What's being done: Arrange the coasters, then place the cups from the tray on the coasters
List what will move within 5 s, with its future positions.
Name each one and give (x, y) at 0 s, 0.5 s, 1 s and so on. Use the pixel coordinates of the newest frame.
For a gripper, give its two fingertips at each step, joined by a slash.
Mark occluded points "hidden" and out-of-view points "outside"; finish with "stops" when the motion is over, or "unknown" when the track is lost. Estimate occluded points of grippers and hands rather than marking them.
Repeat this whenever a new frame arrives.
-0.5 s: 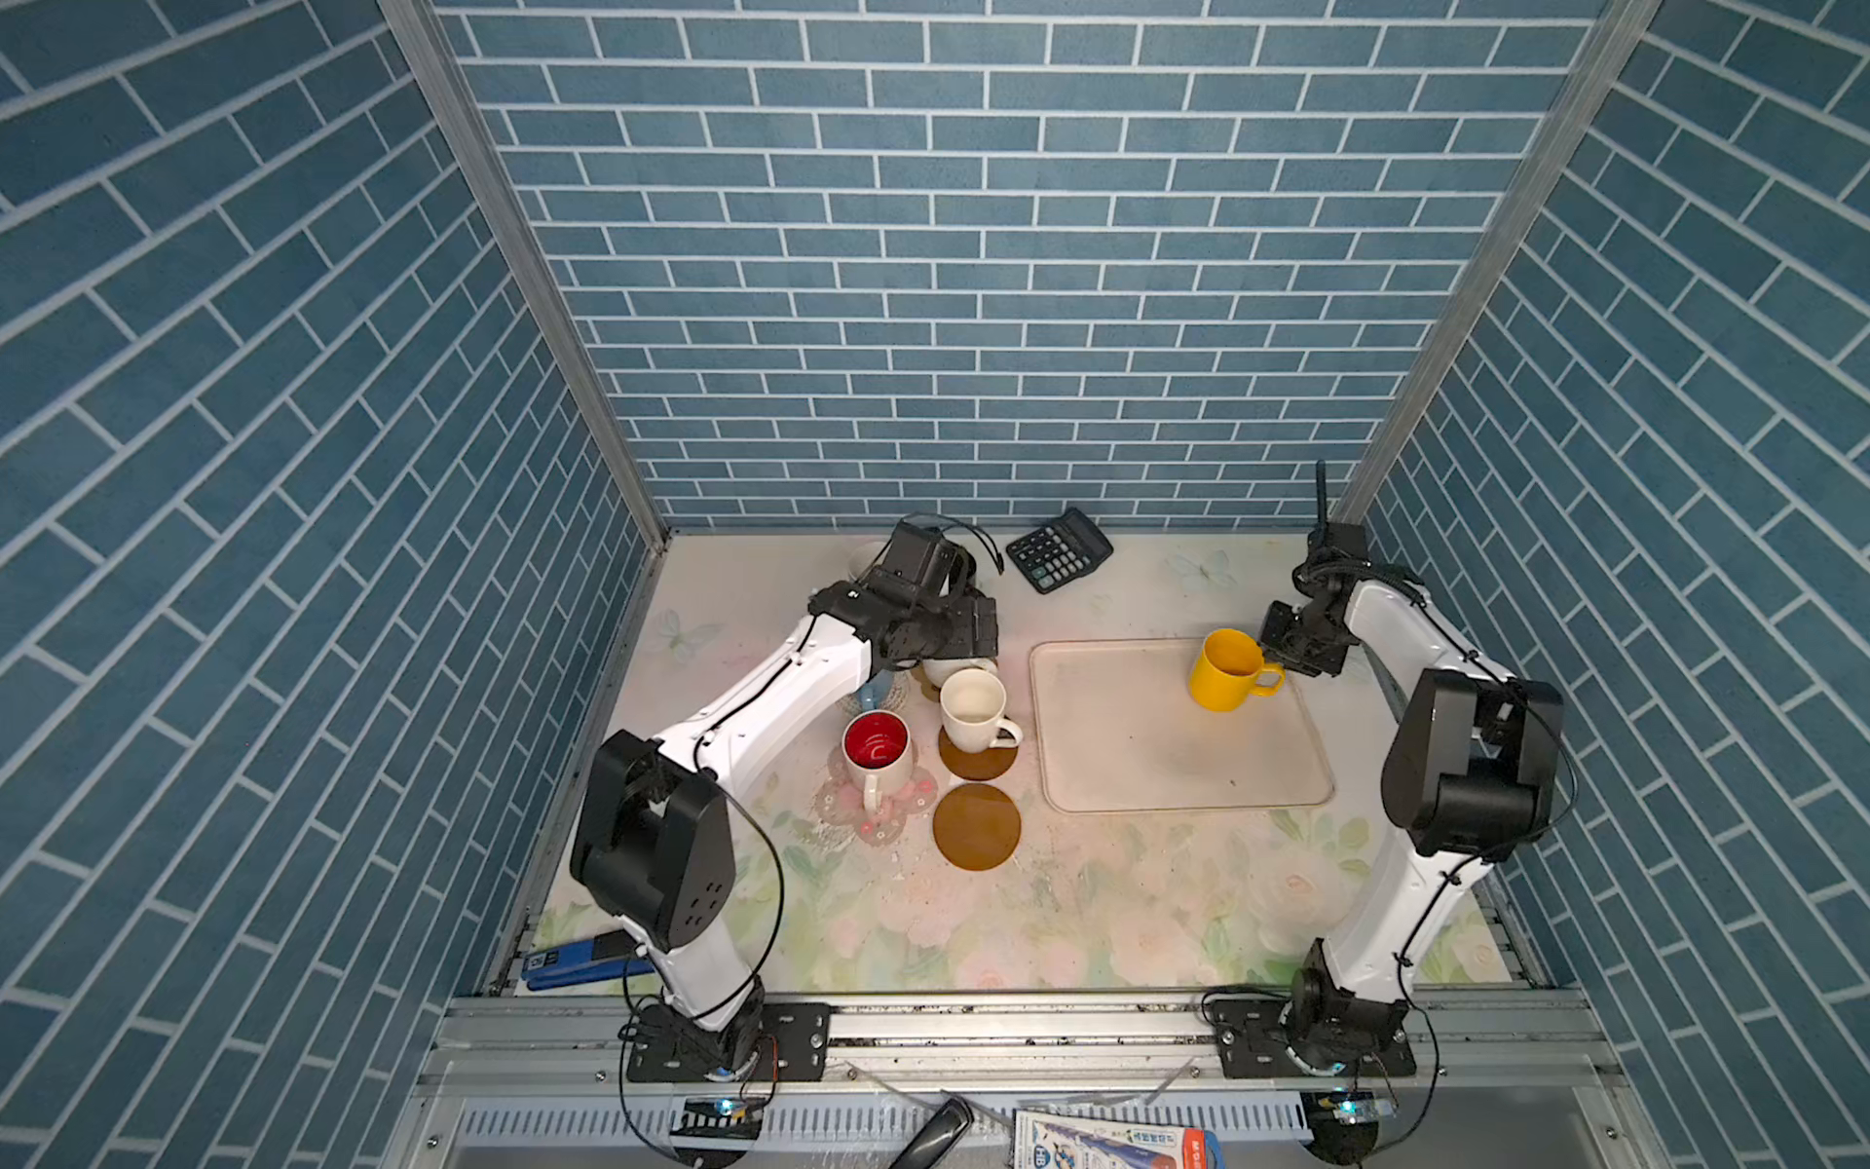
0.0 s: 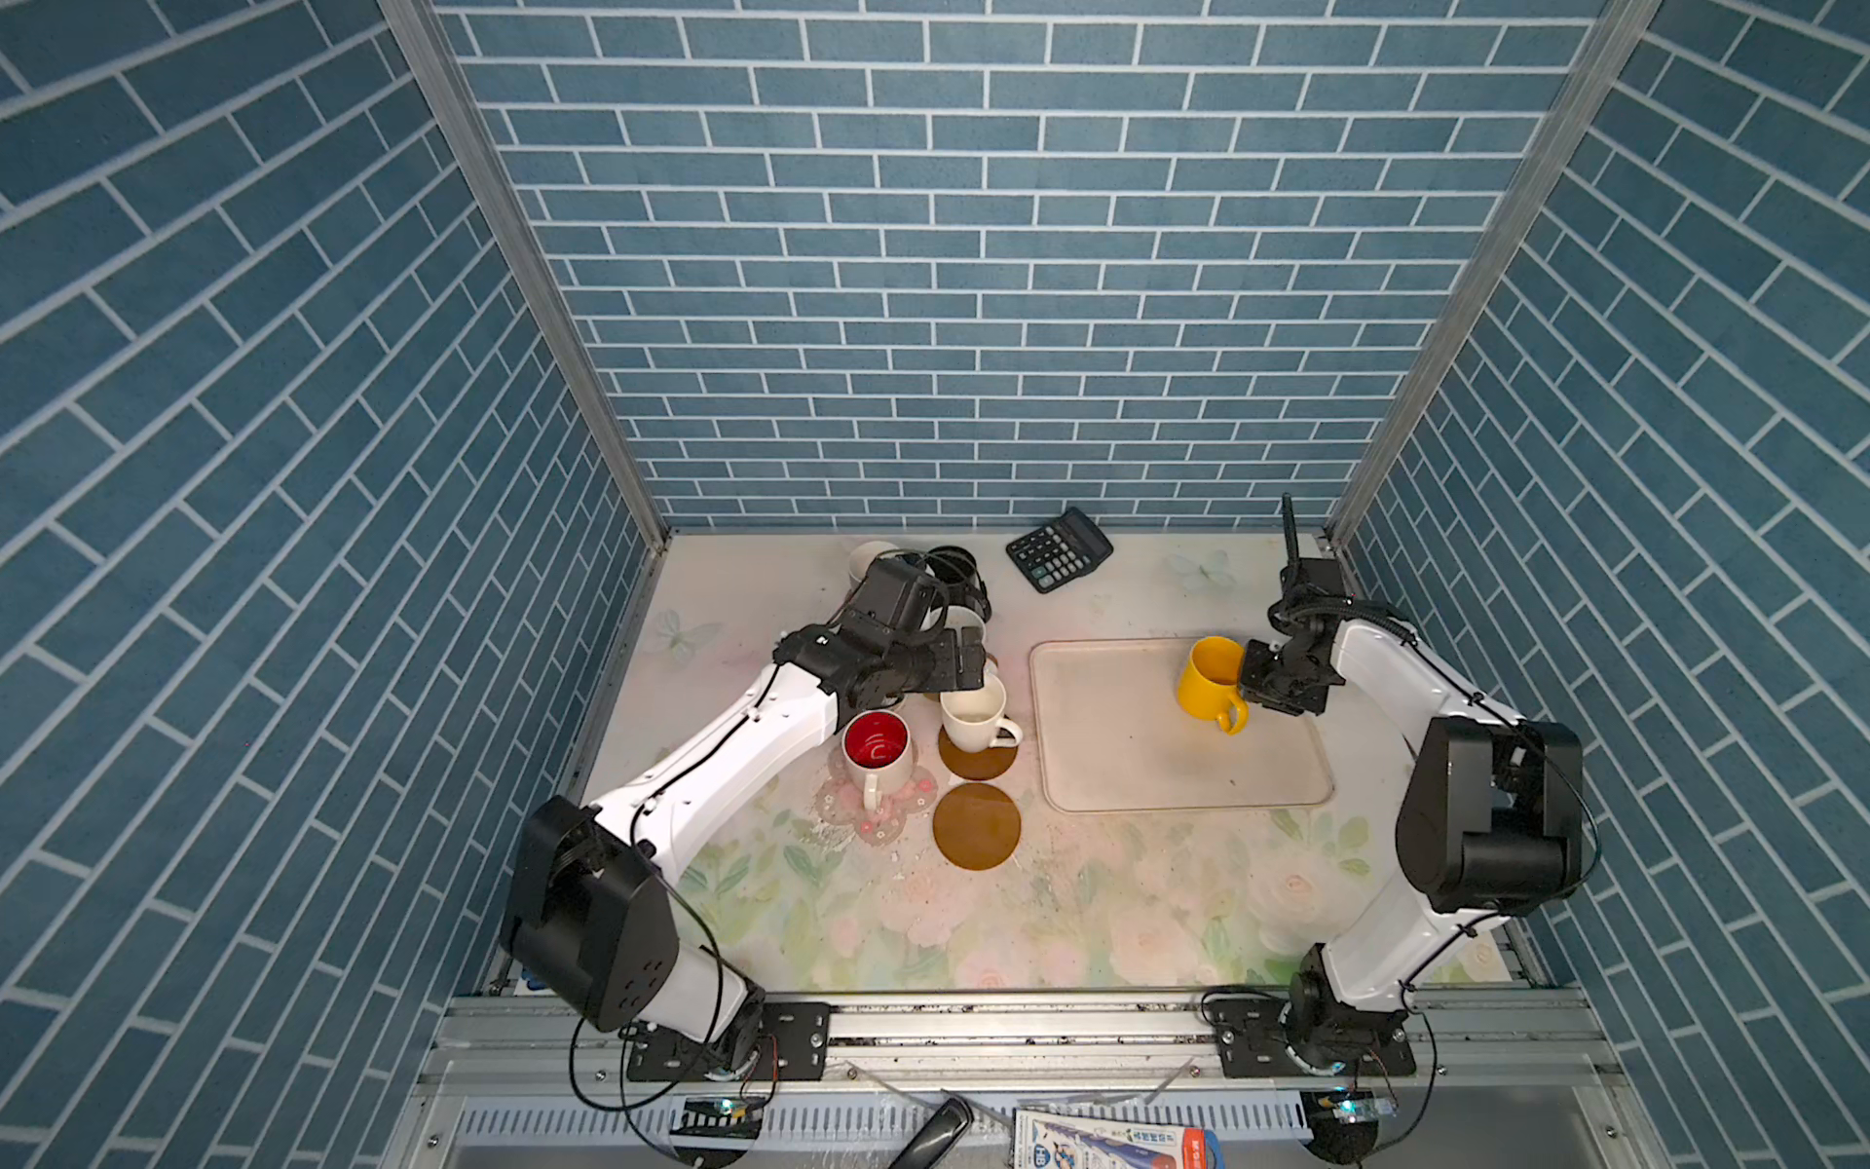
yellow mug: (1215, 681) (1213, 679) (1210, 678) (1215, 675) (1192, 678) (1137, 702) (1076, 759) (1017, 814) (981, 806) stops
robot's left gripper: (912, 660)/(984, 656) (905, 660)/(978, 656) (909, 670)/(981, 666) (910, 664)/(983, 661) (898, 658)/(973, 656) (852, 676)/(930, 674) (807, 688)/(889, 681) (780, 696)/(862, 684) stops
robot's right gripper: (1244, 695)/(1263, 702) (1232, 687)/(1267, 696) (1212, 713)/(1244, 719) (1215, 712)/(1226, 714) (1194, 714)/(1205, 714) (1152, 730)/(1163, 727) (1097, 801)/(1107, 793) (1042, 842)/(1049, 833) (1011, 837)/(1018, 827) (1002, 835)/(1011, 823) (987, 826)/(1015, 788)

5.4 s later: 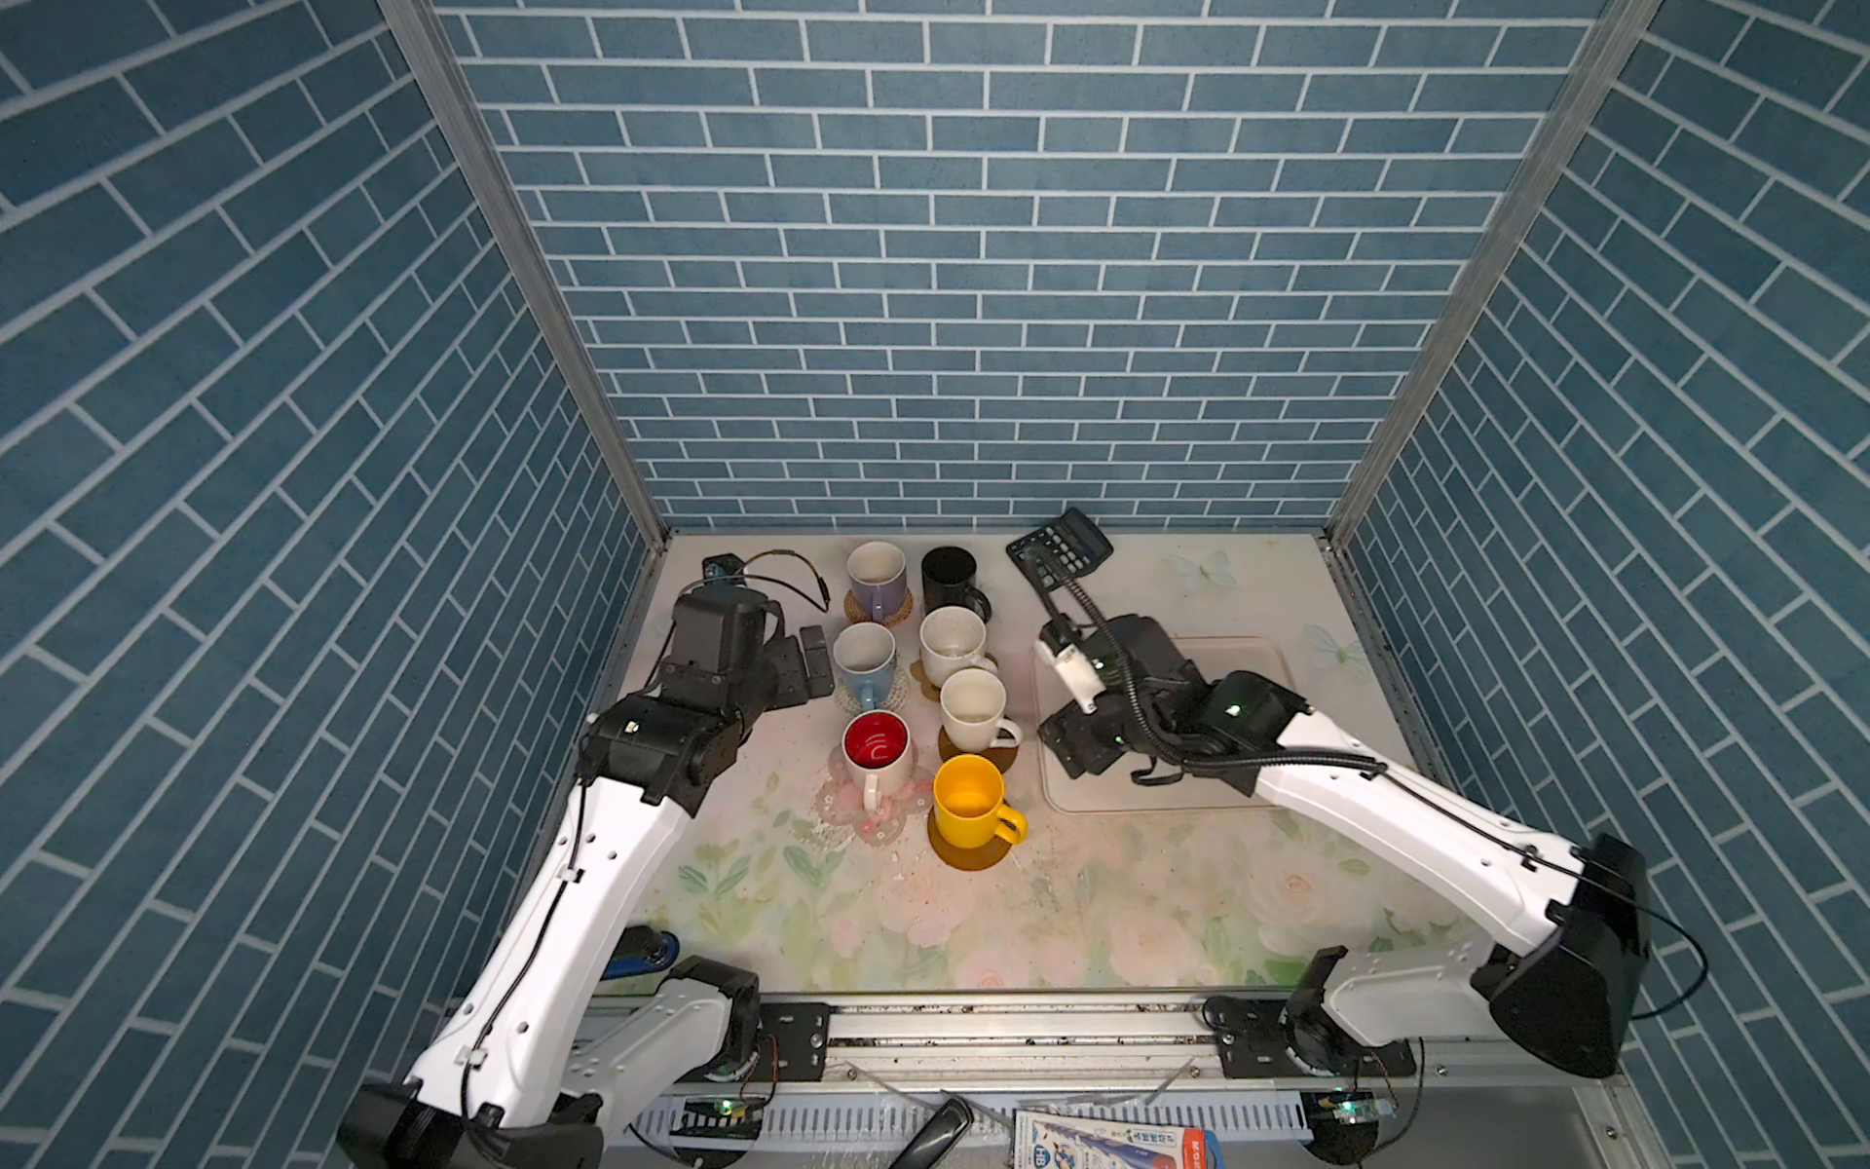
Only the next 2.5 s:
robot's left gripper: (733, 658)/(819, 643) (726, 655)/(804, 647) (726, 677)/(796, 675) (722, 704)/(794, 701) (715, 693)/(788, 688) (713, 693)/(786, 686)
robot's right gripper: (1042, 734)/(1093, 693) (1217, 669)/(1297, 668) (1294, 690)/(1371, 711) (1282, 702)/(1357, 727) (1241, 703)/(1317, 711) (1250, 679)/(1322, 688)

